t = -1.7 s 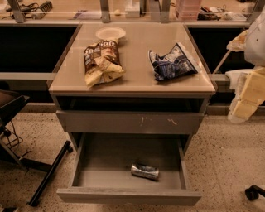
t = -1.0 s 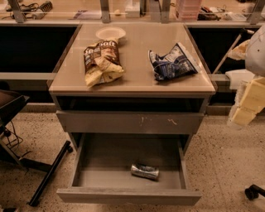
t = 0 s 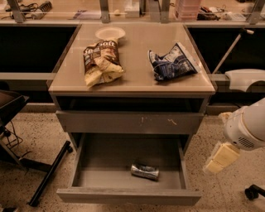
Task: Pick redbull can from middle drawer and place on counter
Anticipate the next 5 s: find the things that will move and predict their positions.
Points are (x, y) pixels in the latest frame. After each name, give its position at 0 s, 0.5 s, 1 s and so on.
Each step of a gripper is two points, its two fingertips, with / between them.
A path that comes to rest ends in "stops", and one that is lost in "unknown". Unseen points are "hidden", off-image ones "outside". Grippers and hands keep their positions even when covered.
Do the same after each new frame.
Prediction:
robot gripper with yellow fingers: (207, 171)/(219, 116) (197, 176)/(212, 123) (166, 190)/(186, 143) (138, 201)/(164, 161) (137, 197)/(165, 158) (136, 187)/(167, 153) (134, 177)/(169, 148) (132, 170)/(168, 145) (128, 166)/(163, 145) (126, 163)/(160, 144) (123, 167)/(155, 147)

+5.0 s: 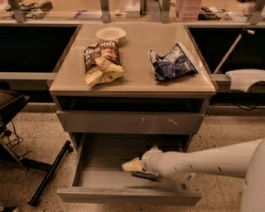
silver Red Bull can: (145, 171) (145, 171) (145, 171) (145, 172) (145, 173) (145, 174) (144, 178) (145, 180) (154, 169) (166, 155) (180, 142)
robot gripper with yellow fingers: (123, 167)/(155, 147) (123, 173)/(149, 153) (123, 176)/(148, 157) (124, 177)/(147, 159) (124, 178)/(145, 161) (127, 176)/(140, 165) (128, 175)/(136, 169) (128, 173)/(136, 167) (136, 160)/(143, 154) (146, 145)/(154, 138) (157, 130)/(167, 123)

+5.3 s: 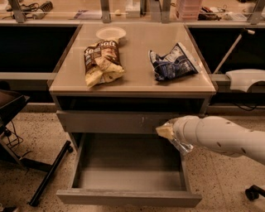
silver Red Bull can: (180, 142) (187, 125) (197, 96) (198, 89) (195, 76) (187, 61) (177, 48) (162, 42) (152, 41) (146, 43) (148, 42)
blue chip bag: (173, 63) (173, 63) (173, 63) (173, 63) (173, 63) (173, 63) (172, 64) (166, 62) stops
robot gripper with yellow fingers: (157, 130)/(167, 123) (162, 113)/(172, 106) (168, 83)/(179, 75) (168, 75)/(180, 67) (167, 62)/(177, 54) (162, 49)/(172, 42) (154, 40)/(162, 31) (140, 37)/(147, 29) (129, 37)/(137, 29) (123, 38)/(132, 30) (124, 37)/(134, 29)

